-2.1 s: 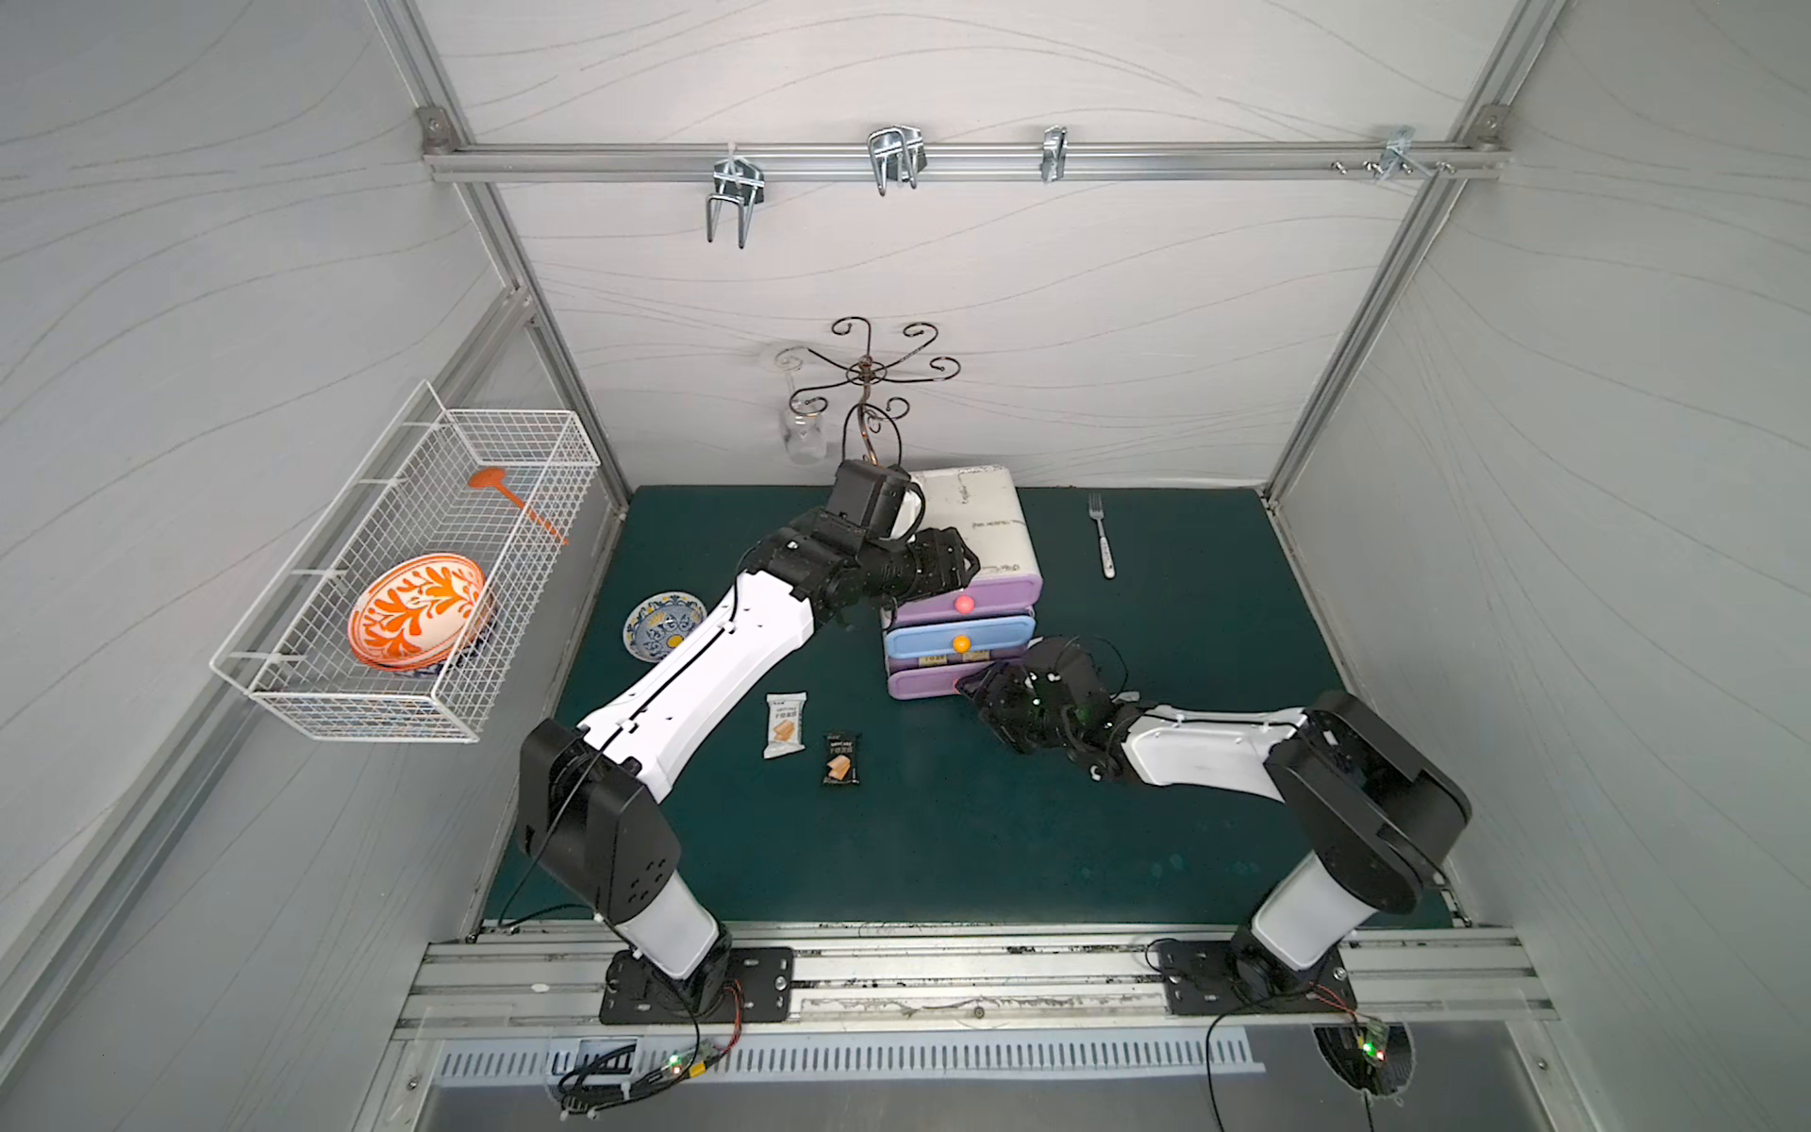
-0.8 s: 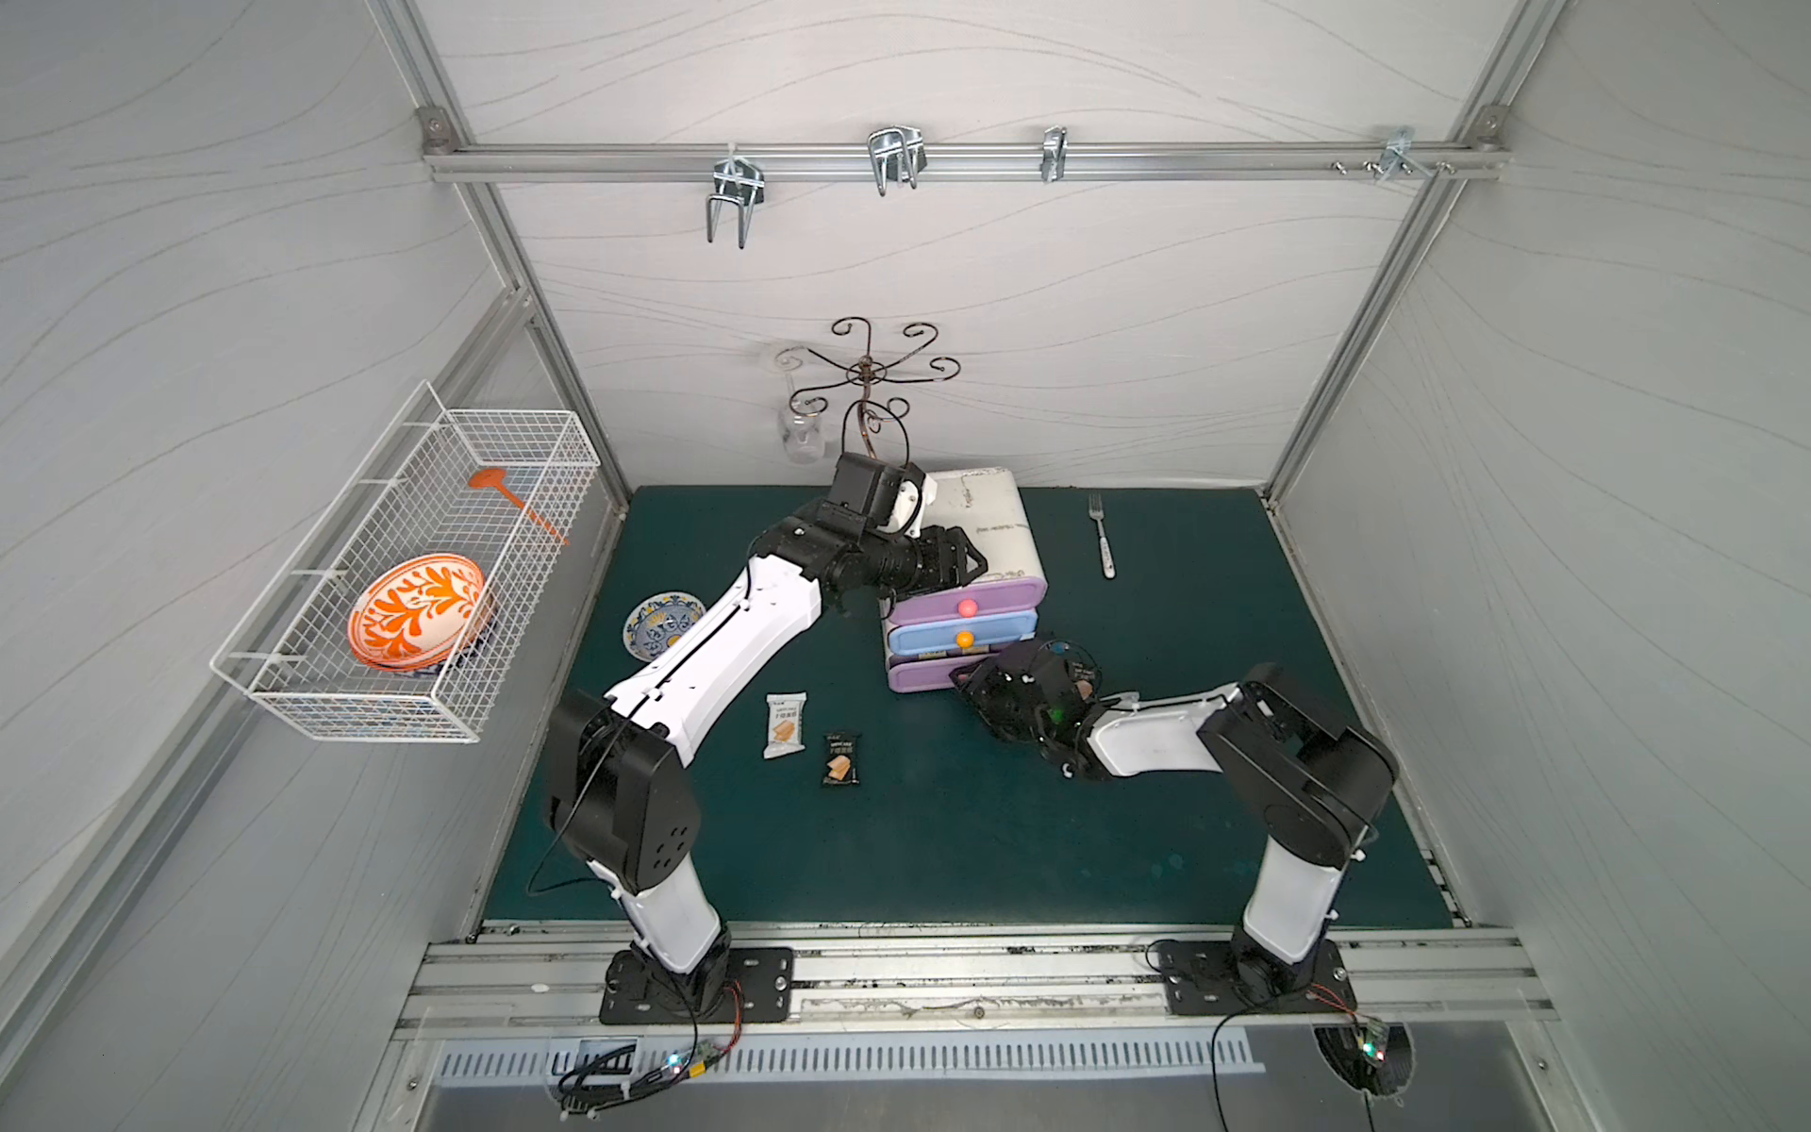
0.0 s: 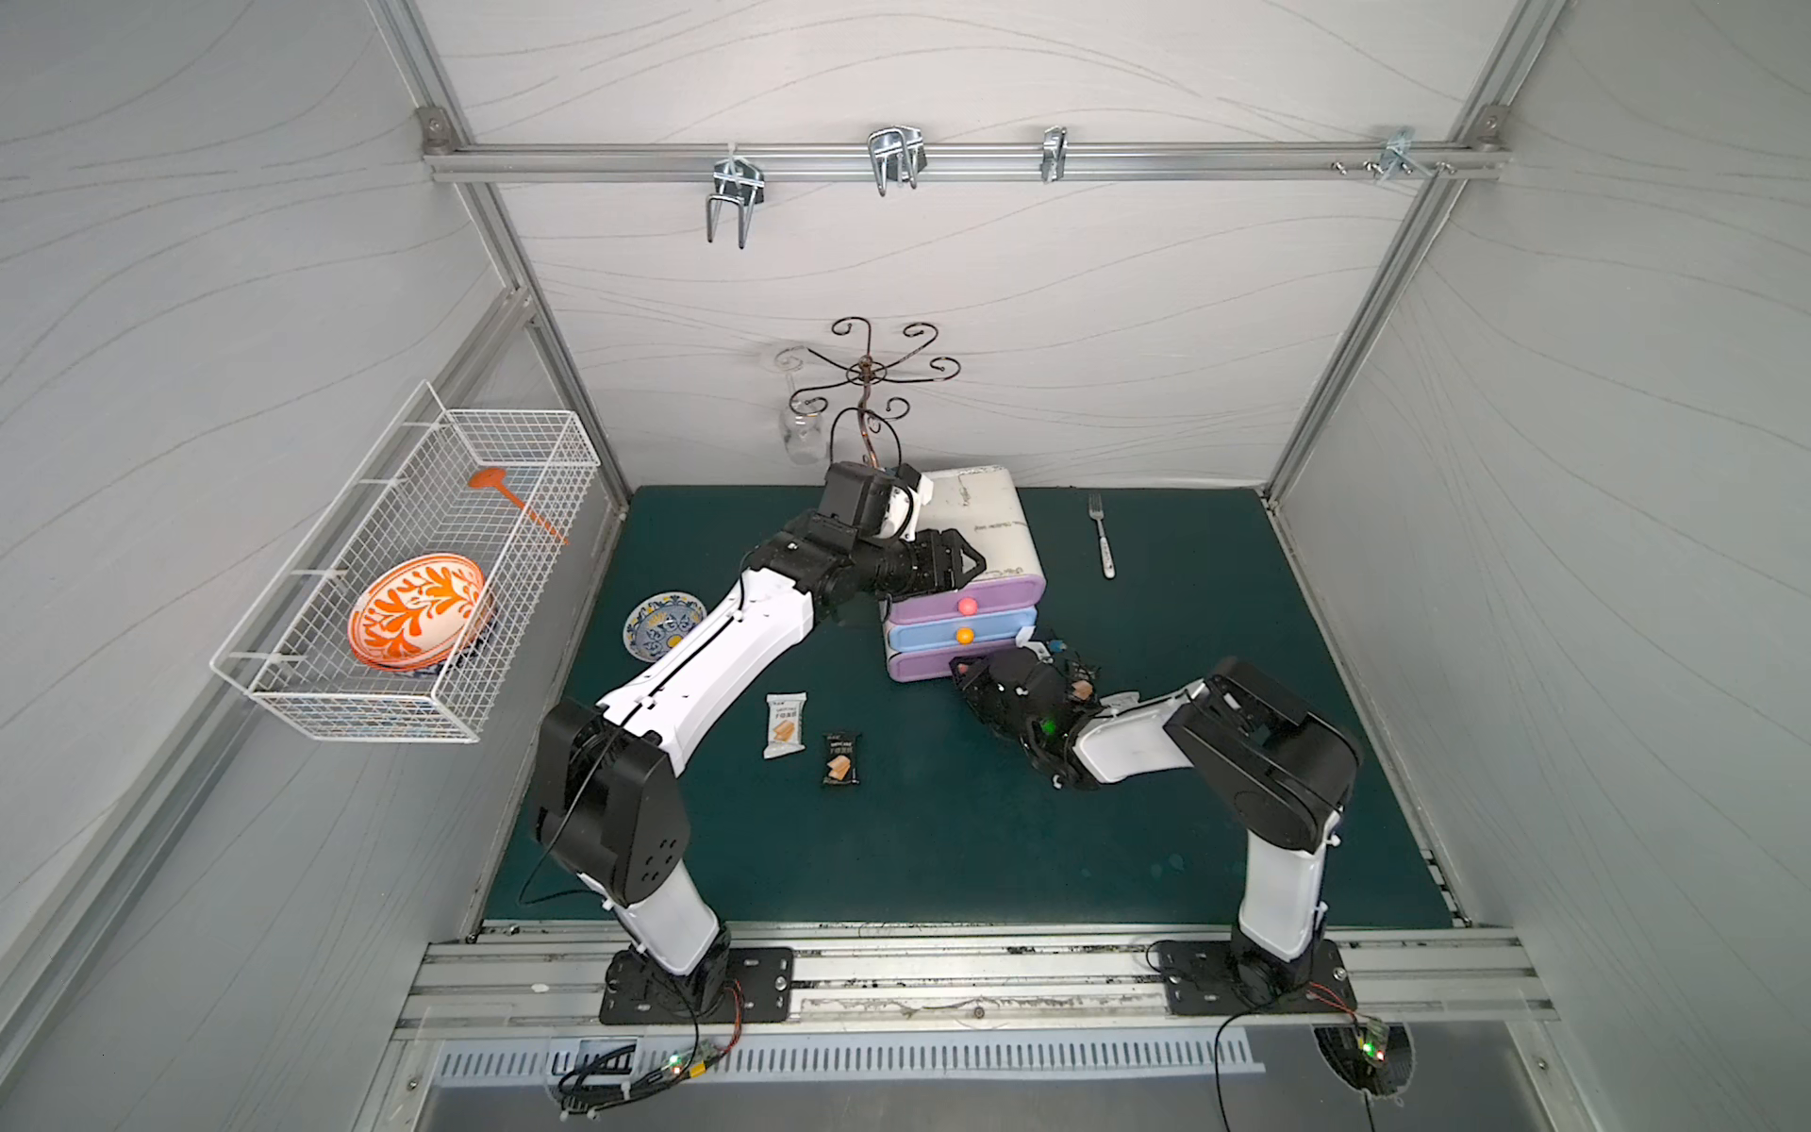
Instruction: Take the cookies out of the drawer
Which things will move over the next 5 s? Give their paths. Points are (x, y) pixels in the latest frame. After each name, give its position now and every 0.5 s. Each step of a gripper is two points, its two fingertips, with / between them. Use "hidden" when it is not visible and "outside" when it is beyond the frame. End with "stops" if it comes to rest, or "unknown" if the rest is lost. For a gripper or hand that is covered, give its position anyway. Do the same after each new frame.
purple drawer with pink knob: (954, 640) (954, 650) (956, 673) (958, 693) stops
yellow cookie packet: hidden hidden (980, 674) (984, 704) (989, 717) (990, 719) (990, 719) (990, 719) (990, 719) (990, 719) hidden
yellow cookie packet: hidden hidden (934, 677) (936, 707) (941, 720) stops
robot's left gripper: (944, 572)/(984, 566) (941, 572)/(980, 565) (939, 572)/(978, 565) (939, 573)/(978, 565) (939, 574)/(978, 566) (936, 569)/(982, 558) (903, 572)/(957, 551) (831, 674)/(883, 648) (813, 759)/(866, 730) (825, 793)/(877, 764) (828, 794)/(880, 766)
robot's right gripper: (957, 661)/(964, 670) (953, 678)/(961, 686) (953, 716)/(962, 725) (954, 748)/(964, 756) (964, 759)/(974, 767) (964, 751)/(991, 770) (975, 743)/(1005, 763) (984, 703)/(1022, 722) (978, 719)/(1027, 722) (953, 728)/(1002, 719) (956, 733)/(1002, 724)

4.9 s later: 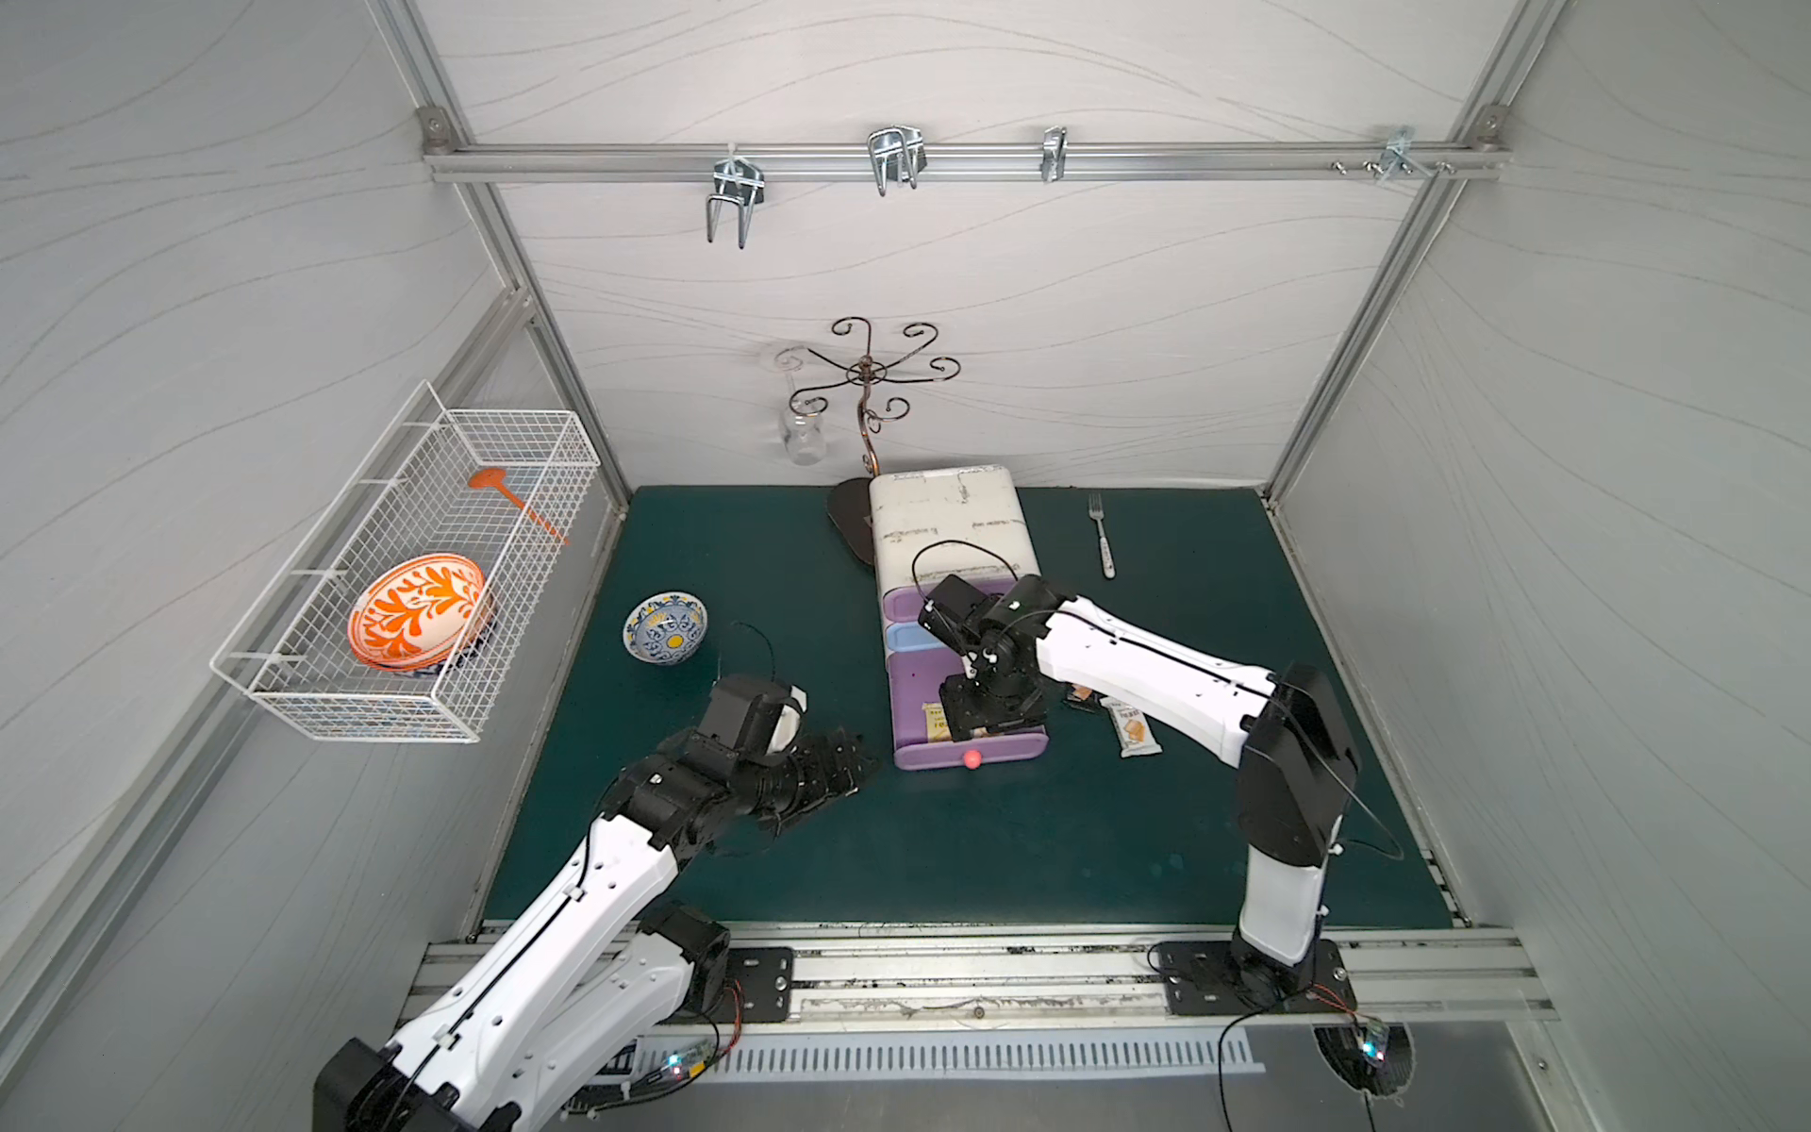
yellow cookie packet: hidden hidden hidden hidden hidden (990, 727) (996, 719) (1001, 710) (1065, 677) (1170, 659) (1197, 676)
robot's left gripper: (828, 792)/(880, 764) (828, 794)/(880, 766) (825, 794)/(878, 766) (823, 796)/(876, 769) (823, 796)/(875, 769) (821, 796)/(874, 769) (821, 796)/(874, 770) (821, 797)/(875, 771) (828, 778)/(882, 753) (857, 740)/(917, 729) (890, 726)/(957, 723)
robot's right gripper: (955, 733)/(1002, 723) (962, 729)/(1008, 722) (969, 732)/(1013, 727) (967, 734)/(1011, 729) (971, 742)/(1010, 735) (980, 738)/(1002, 734) (981, 712)/(1004, 708) (980, 706)/(1002, 702) (1037, 664)/(1060, 664) (1182, 644)/(1210, 654) (1152, 590)/(1196, 609)

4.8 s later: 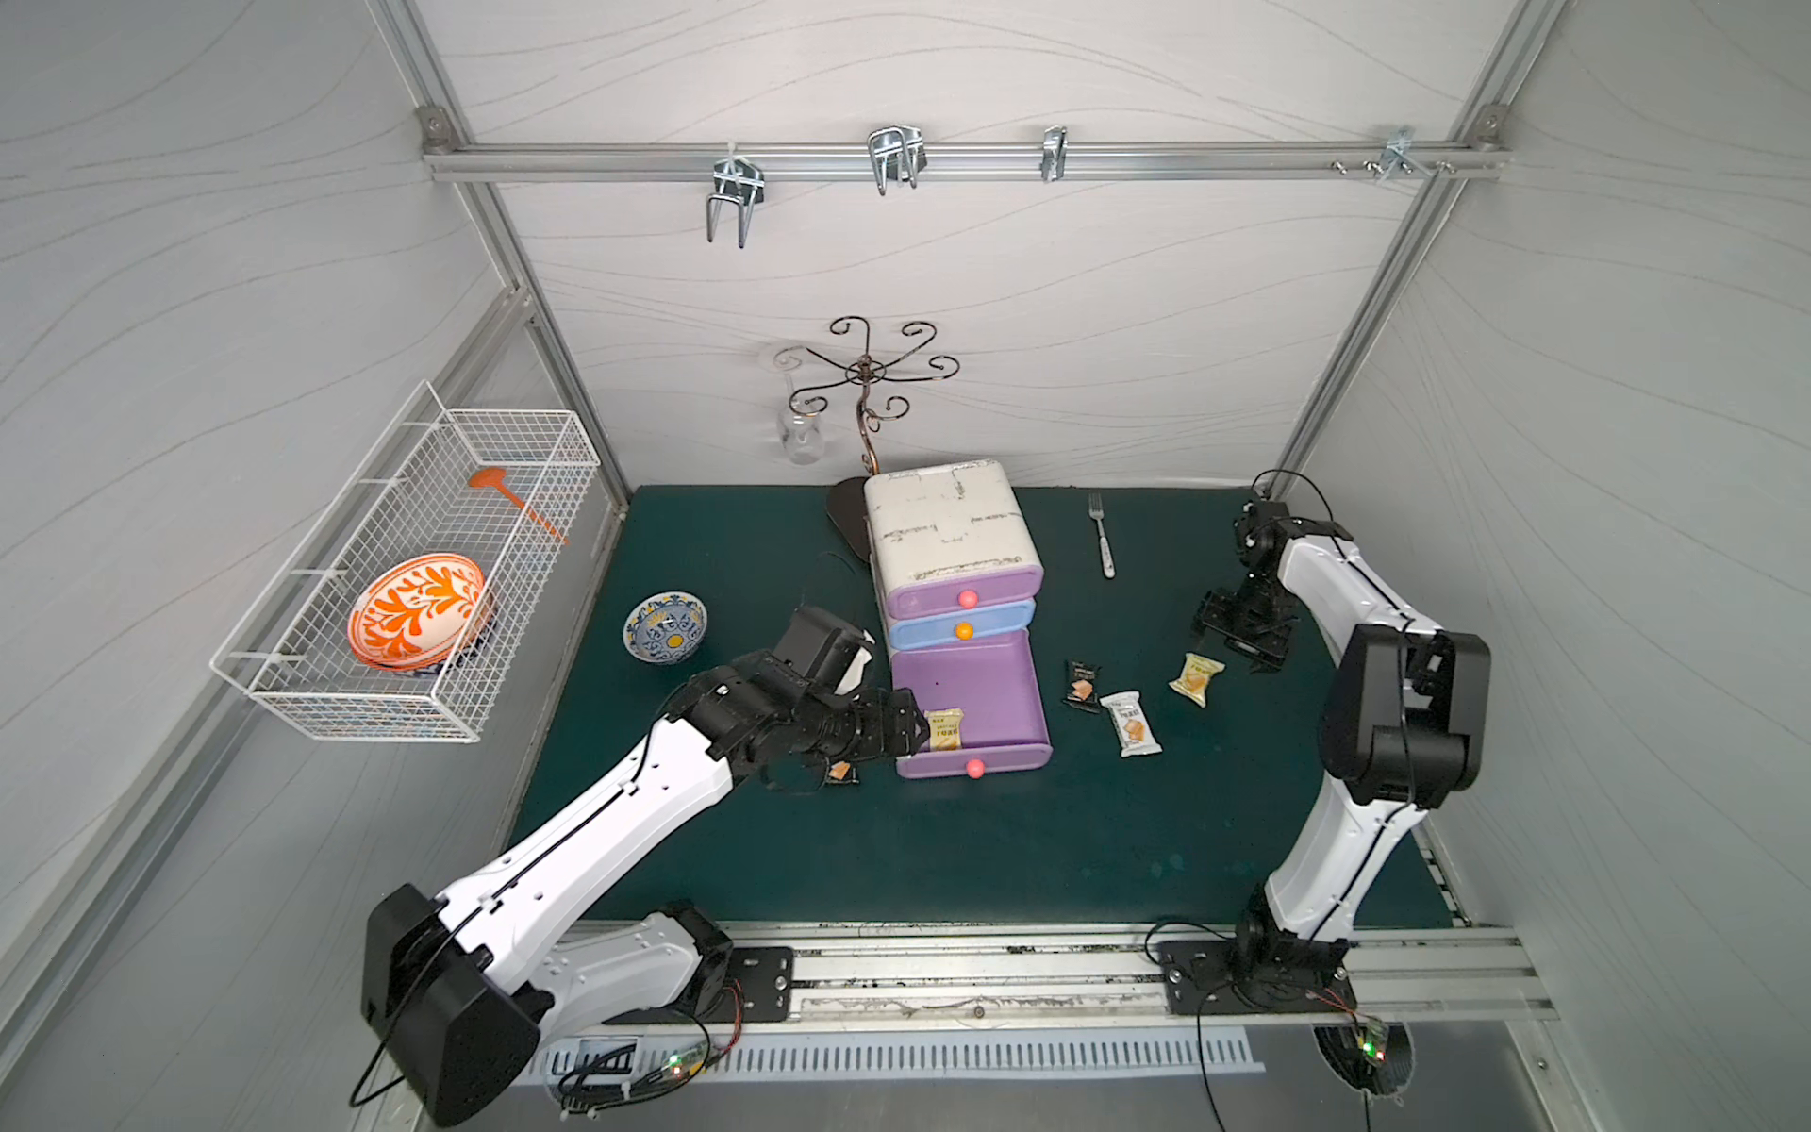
robot's left gripper: (868, 739)/(932, 732) (901, 717)/(967, 717) (910, 727)/(978, 736) (916, 711)/(978, 719) (925, 721)/(982, 724) (927, 734)/(978, 736) (927, 735)/(977, 735) (929, 735)/(977, 735) (925, 742)/(970, 742) (924, 740)/(967, 741) (929, 727)/(974, 727)
robot's right gripper: (1194, 639)/(1241, 662) (1043, 644)/(1078, 654) (1048, 677)/(1084, 685) (1044, 676)/(1079, 683) (1042, 675)/(1077, 682) (1041, 679)/(1076, 686) stops

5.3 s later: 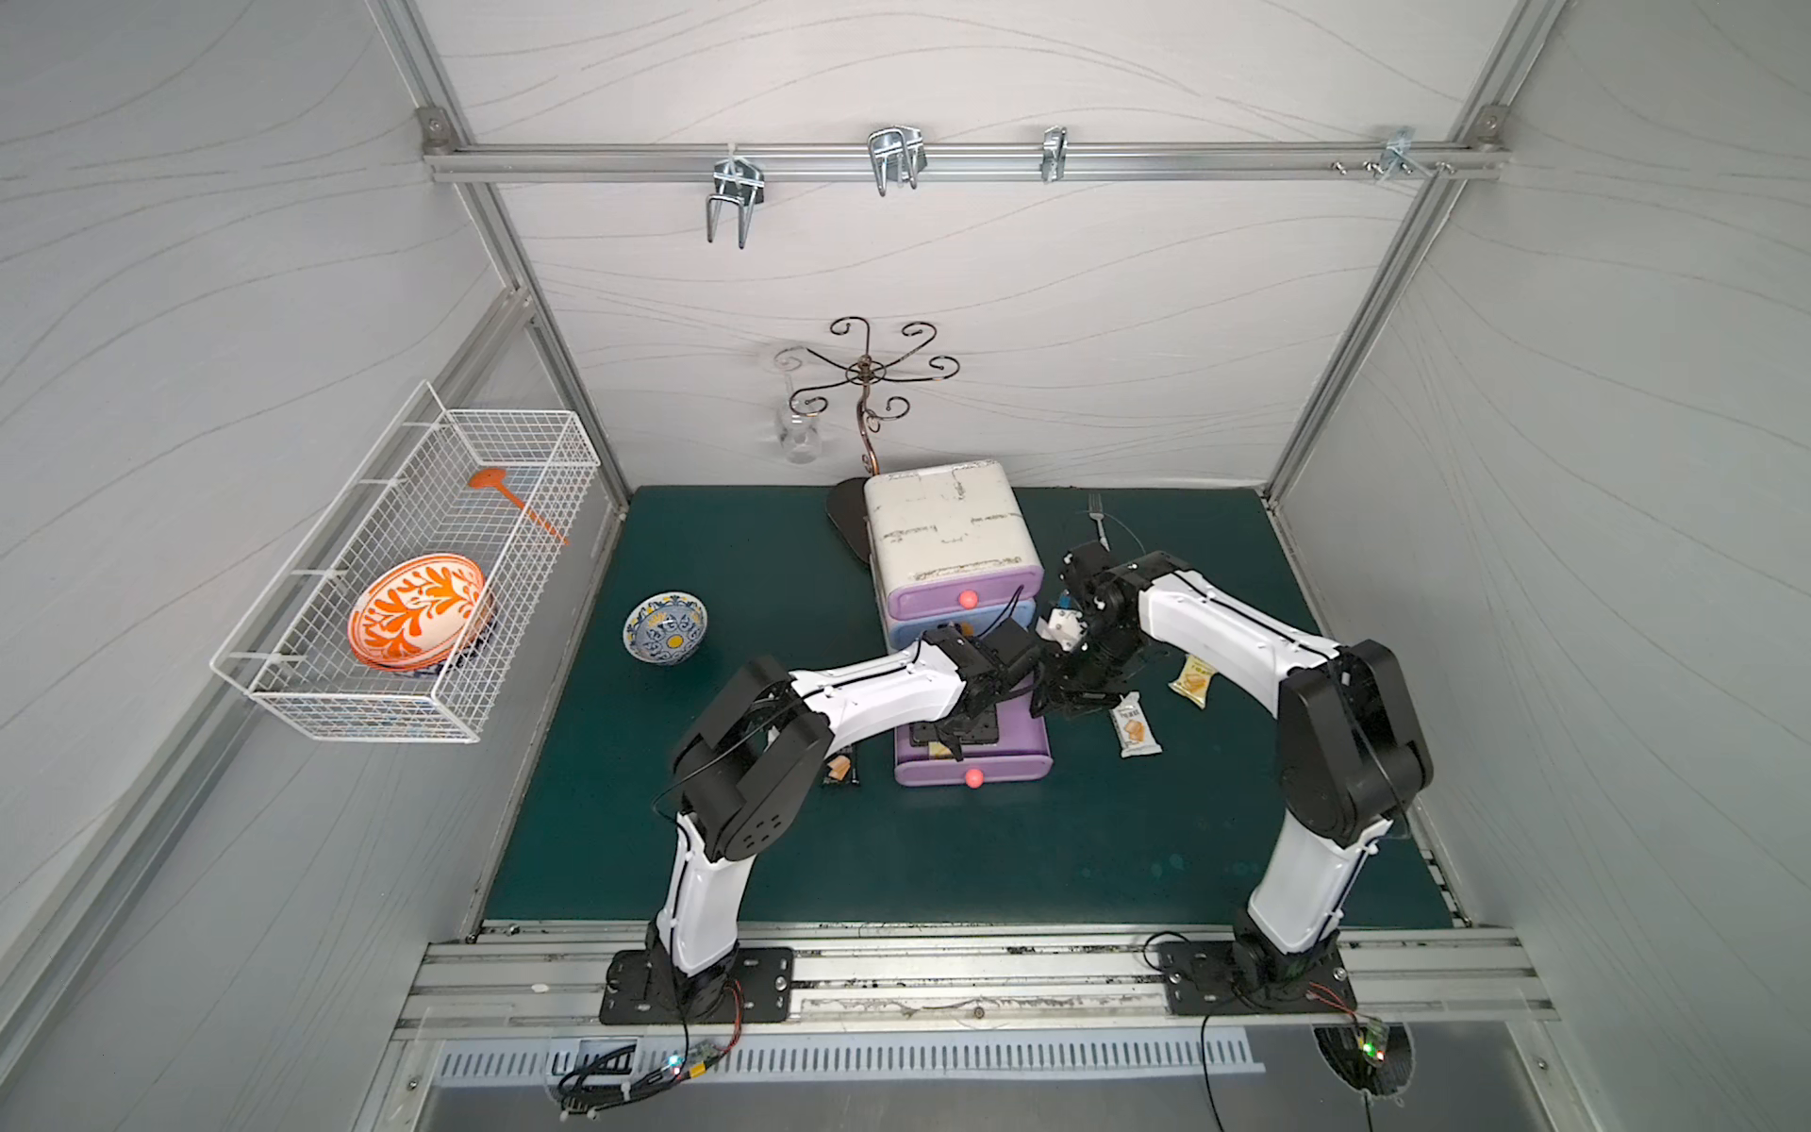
robot's right gripper: (1032, 710)/(1062, 711) (1032, 715)/(1056, 713) (1031, 719)/(1050, 717) (1032, 715)/(1042, 714) (1040, 710)/(1041, 710) (1042, 703)/(1043, 702) (1044, 691)/(1045, 691) (1039, 670)/(1040, 670) stops

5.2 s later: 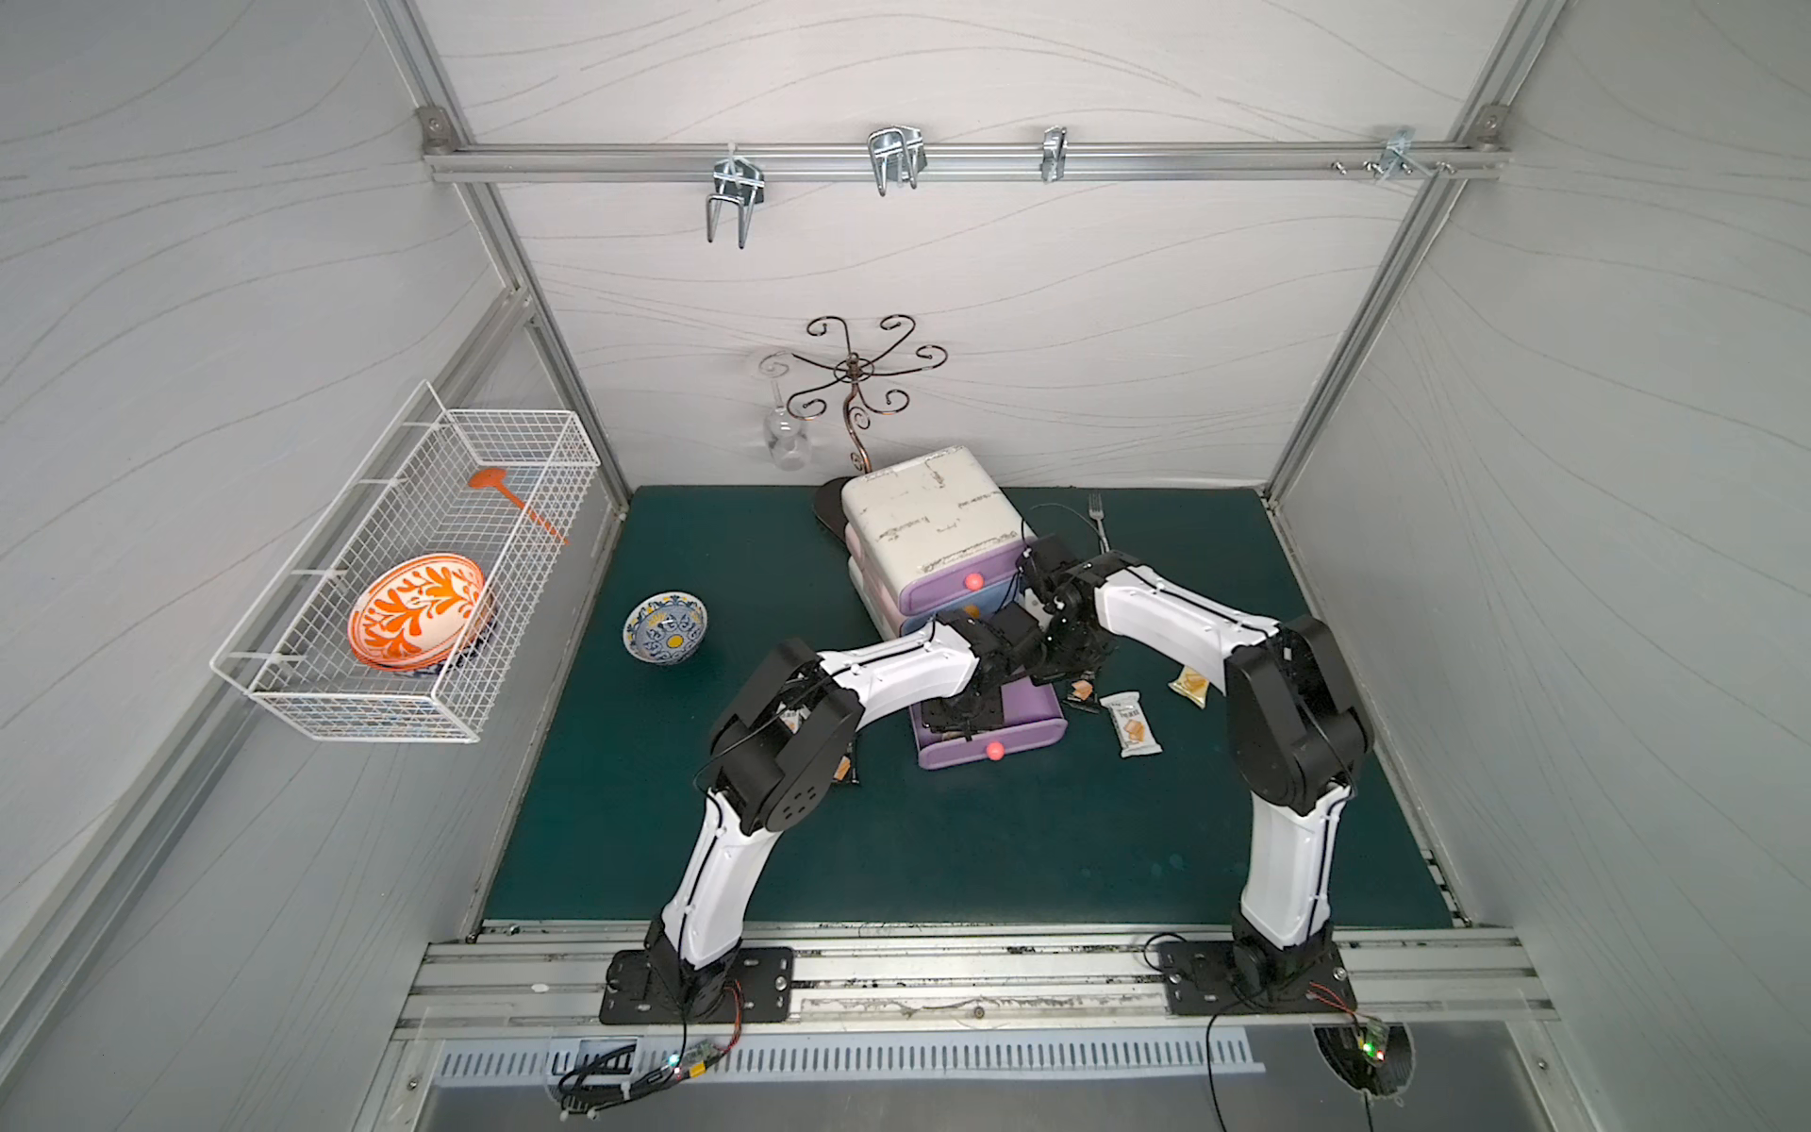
purple drawer with pink knob: (982, 696) (980, 690) (979, 688) (979, 685) (982, 682) (982, 679) (980, 671) (979, 665) (975, 653) stops
yellow cookie packet: (951, 724) (953, 708) (937, 706) (889, 762) (873, 804) stops
curly metal stand: (857, 427) (855, 425) (855, 424) (852, 424) (849, 422) (846, 422) (844, 420) (843, 419) (834, 417) stops
clear wine glass: (784, 422) (778, 424) (775, 424) (775, 424) (773, 424) (770, 424) (766, 426) (764, 427) (755, 435) stops
robot's left gripper: (946, 719)/(968, 720) (946, 687)/(968, 687) (928, 669)/(953, 668) (875, 737)/(900, 735) (851, 782)/(882, 777) (869, 749)/(923, 739) (980, 779)/(983, 778) (989, 760)/(991, 760) (983, 722)/(984, 721) (985, 709)/(986, 709) (985, 706)/(987, 706)
robot's right gripper: (1039, 676)/(1040, 676) (1036, 668)/(1037, 667) (1035, 665)/(1035, 665) (1034, 662)/(1035, 662) (1034, 656)/(1035, 656) (1033, 655)/(1034, 655) (1031, 651)/(1032, 651) (1031, 651)/(1032, 651) (1014, 648)/(1039, 641) (1075, 595)/(1109, 599) (1013, 495)/(1042, 501)

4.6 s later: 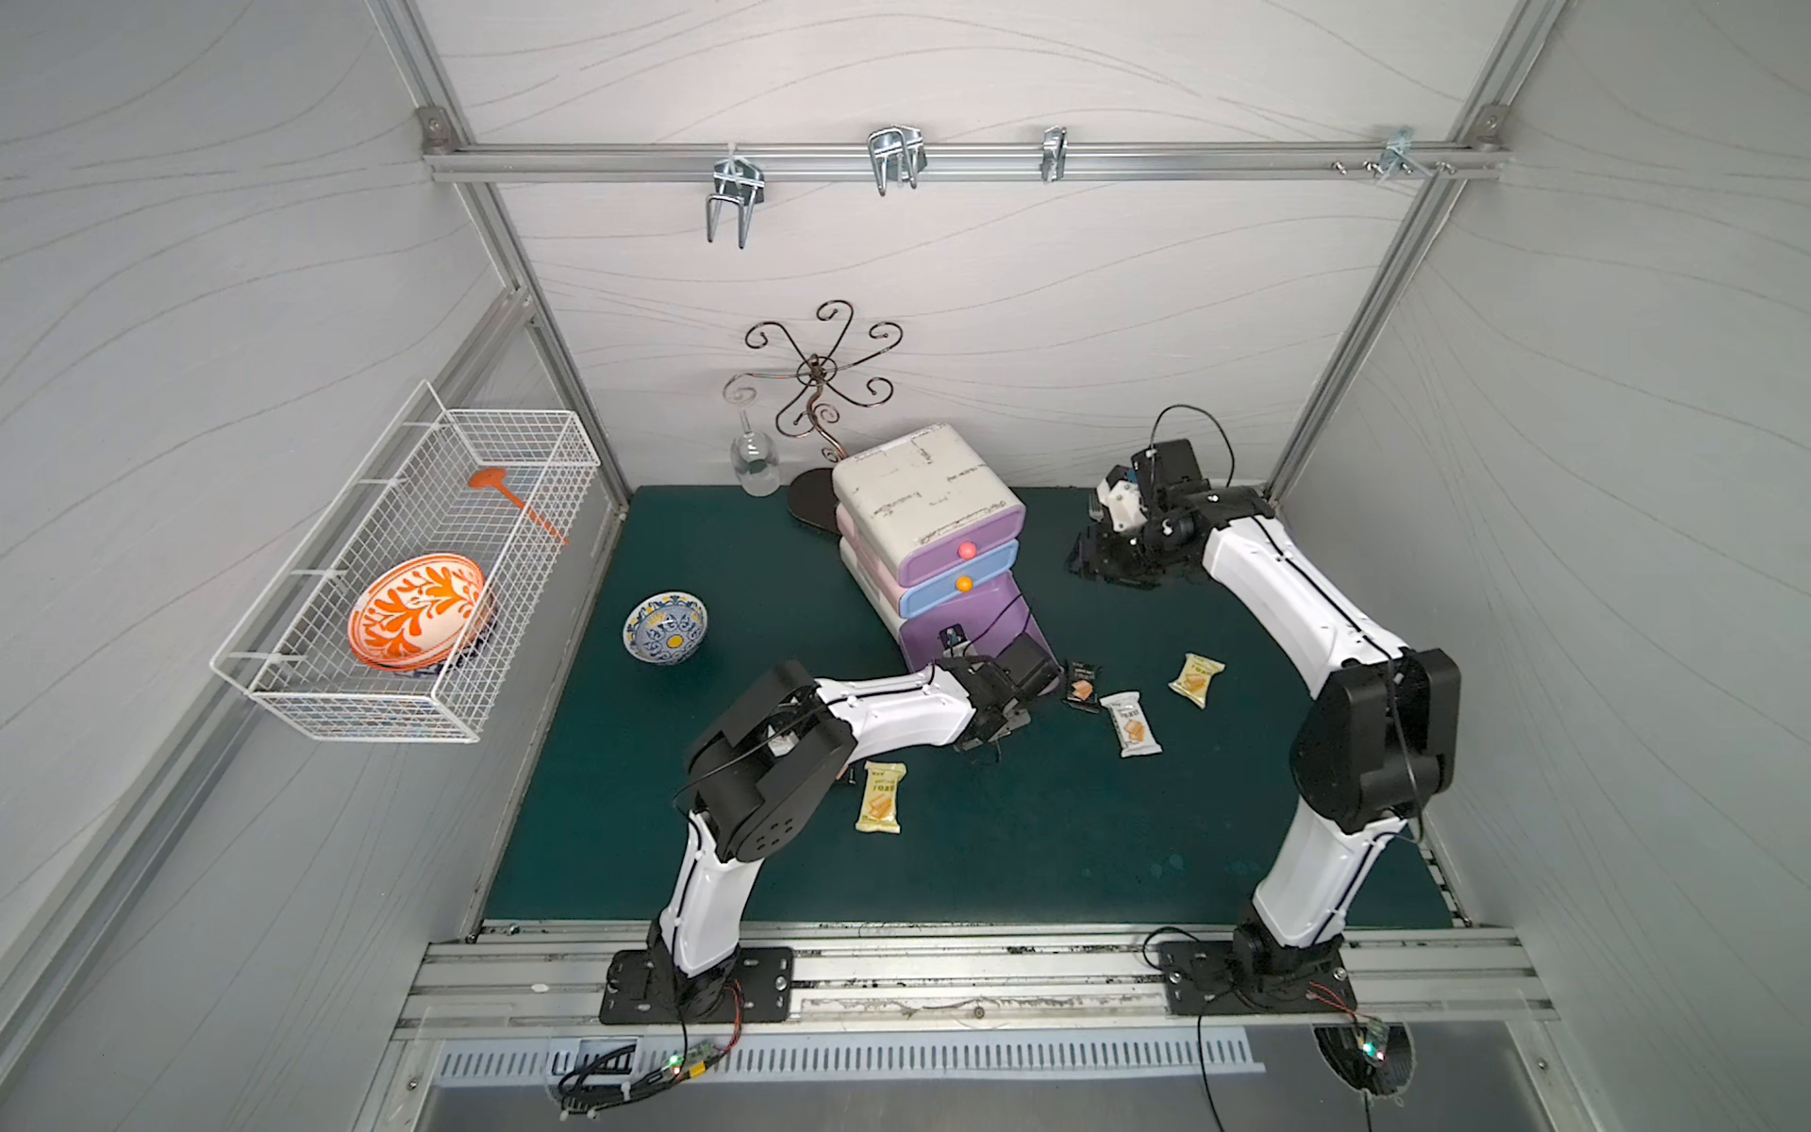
purple drawer with pink knob: (976, 640) (976, 640) (981, 633) (982, 628) (982, 620) (982, 619) (979, 612) stops
blue drawer with orange knob: (956, 577) (956, 574) (956, 572) (956, 568) (953, 558) (951, 560) (951, 550) stops
robot's left gripper: (985, 708)/(987, 707) (985, 707)/(987, 706) (973, 711)/(993, 702) (972, 711)/(994, 701) (982, 695)/(1004, 683) (982, 693)/(1003, 681) (974, 685)/(997, 672) (973, 683)/(1007, 663) (976, 680)/(1026, 653) (953, 689)/(1017, 663) (960, 440)/(986, 432)
robot's right gripper: (1060, 560)/(1092, 565) (1001, 499)/(1030, 505) (993, 505)/(1020, 512) (994, 502)/(1023, 508) (986, 488)/(1010, 492) (990, 498)/(1009, 501) (987, 504)/(1013, 516) (1063, 559)/(1094, 584) (1069, 583)/(1102, 611) (1069, 586)/(1102, 614) (1052, 628)/(1085, 657)

